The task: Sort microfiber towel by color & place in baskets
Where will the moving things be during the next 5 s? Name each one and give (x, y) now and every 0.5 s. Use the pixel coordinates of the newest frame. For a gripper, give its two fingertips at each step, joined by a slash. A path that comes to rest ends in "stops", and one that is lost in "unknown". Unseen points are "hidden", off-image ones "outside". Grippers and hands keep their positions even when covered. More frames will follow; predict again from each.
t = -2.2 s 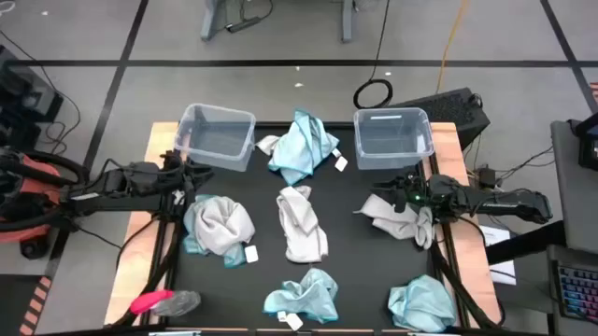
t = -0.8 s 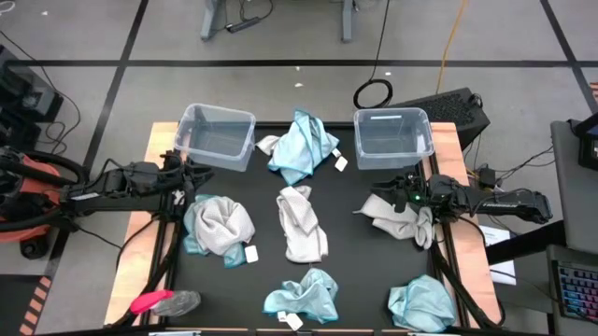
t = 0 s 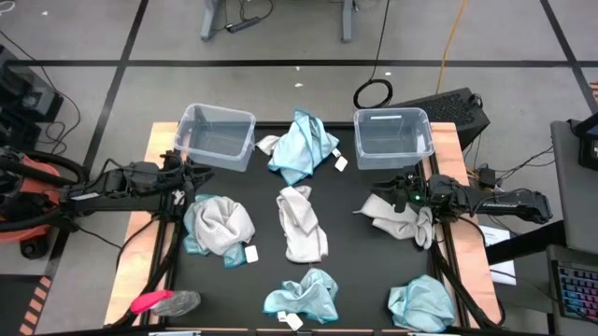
robot's right gripper: (370, 190)/(371, 185) (370, 190)/(371, 185) (371, 190)/(371, 185) (371, 190)/(371, 185) (371, 190)/(371, 185) (371, 189)/(371, 184) (390, 160)/(385, 159) (396, 162)/(387, 156) (360, 215)/(356, 203) (389, 224)/(392, 212) (392, 226)/(399, 217)

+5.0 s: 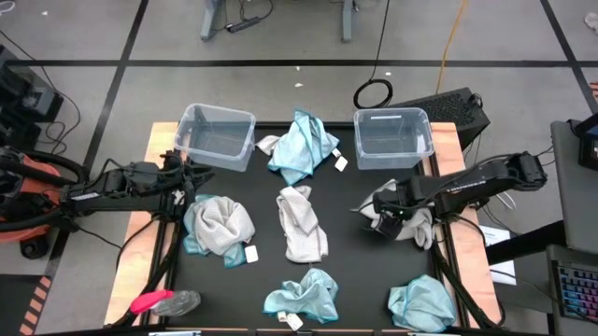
grey waffle towel: (397, 216) (394, 216) (369, 215) (349, 190) (356, 140) (385, 123) (391, 136) (389, 143) stops
robot's right gripper: (392, 226)/(399, 217) (388, 223)/(389, 223) (366, 218)/(366, 218) (341, 187)/(341, 187) (361, 122)/(361, 122) (396, 105)/(396, 105) (395, 128)/(395, 128) (391, 134)/(394, 131) (385, 136)/(396, 128) (378, 143)/(388, 135) (374, 155)/(382, 147)

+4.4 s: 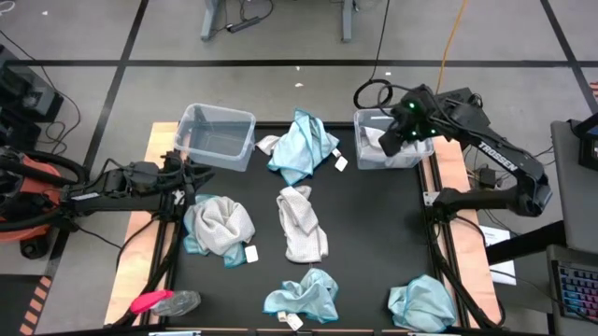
light blue towel: (303, 147) (303, 147) (303, 147) (303, 147) (303, 147) (303, 147) (303, 147) (305, 145) (307, 144) (313, 144) (316, 148)
grey waffle towel: (291, 149) (291, 149) (291, 149) (291, 149) (291, 149) (291, 149) (291, 151) (292, 154) (292, 158) (300, 161) (301, 161)
robot's left gripper: (212, 168)/(215, 174) (213, 168)/(215, 174) (214, 156)/(217, 162) (236, 156)/(238, 162) (272, 156)/(276, 163) (297, 144)/(301, 152) (301, 140)/(307, 153) (293, 153)/(297, 162) (305, 146)/(305, 147) (311, 128)/(311, 129) (308, 129)/(309, 133)
robot's right gripper: (379, 141)/(389, 133) (375, 151)/(383, 143) (372, 171)/(377, 162) (369, 182)/(372, 171) (366, 193)/(368, 181) (365, 199)/(367, 186) (367, 205)/(368, 191) (367, 203)/(368, 189) (365, 200)/(367, 186) stops

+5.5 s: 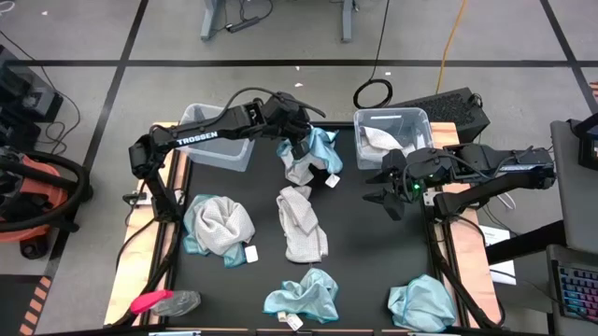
light blue towel: (314, 147) (309, 164) (310, 164) (310, 162) (323, 155) (305, 136) (258, 110) (218, 121) (222, 133) (226, 142) (227, 143)
robot's left gripper: (309, 129)/(311, 133) (310, 137)/(312, 142) (310, 169)/(311, 180) (311, 172)/(311, 172) (320, 139)/(320, 139) (295, 99)/(295, 99) (234, 73)/(234, 73) (194, 82)/(194, 82) (208, 108)/(208, 108) (220, 124)/(220, 124) (212, 116)/(219, 122)

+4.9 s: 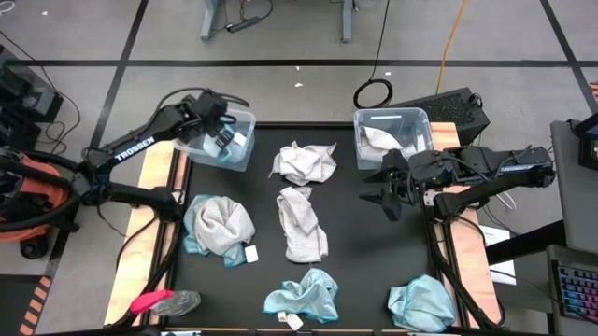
grey waffle towel: (302, 226) (302, 226) (302, 226) (302, 226) (302, 226) (302, 226) (302, 226) (309, 218) (319, 208) (337, 188) (389, 130)
robot's left gripper: (213, 117)/(218, 121) (217, 122)/(226, 130) (234, 139)/(240, 147) (250, 157)/(250, 167) (257, 188)/(255, 201) (255, 215)/(253, 228) (258, 221)/(256, 235) (260, 222)/(257, 235) (261, 220)/(258, 234) (265, 216)/(263, 230) (268, 205)/(267, 219)
robot's right gripper: (360, 197)/(362, 182) (360, 196)/(362, 182) (359, 195)/(362, 180) (355, 200)/(357, 185) (332, 221)/(333, 205) (313, 233)/(313, 217) (302, 239)/(303, 224) (306, 236)/(306, 230) (312, 227)/(312, 227) (348, 171)/(348, 171) (402, 120)/(402, 120)

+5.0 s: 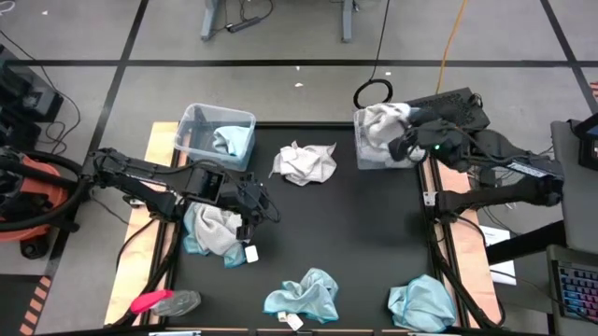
robot's left gripper: (268, 205)/(267, 219) (270, 199)/(271, 213) (272, 199)/(273, 212) (272, 199)/(273, 212) (271, 200)/(272, 213) (272, 204)/(272, 218) (291, 225)/(288, 239) (304, 271)/(301, 287) (305, 278)/(301, 303) (317, 282)/(315, 306) (317, 296)/(317, 299)
robot's right gripper: (402, 120)/(402, 120) (409, 119)/(410, 119) (401, 123)/(401, 123) (395, 133)/(397, 131) (395, 127)/(408, 122) (383, 148)/(388, 141) (390, 190)/(388, 179) (397, 205)/(392, 191) (396, 207)/(392, 193) (394, 207)/(390, 192) (391, 209)/(388, 194)

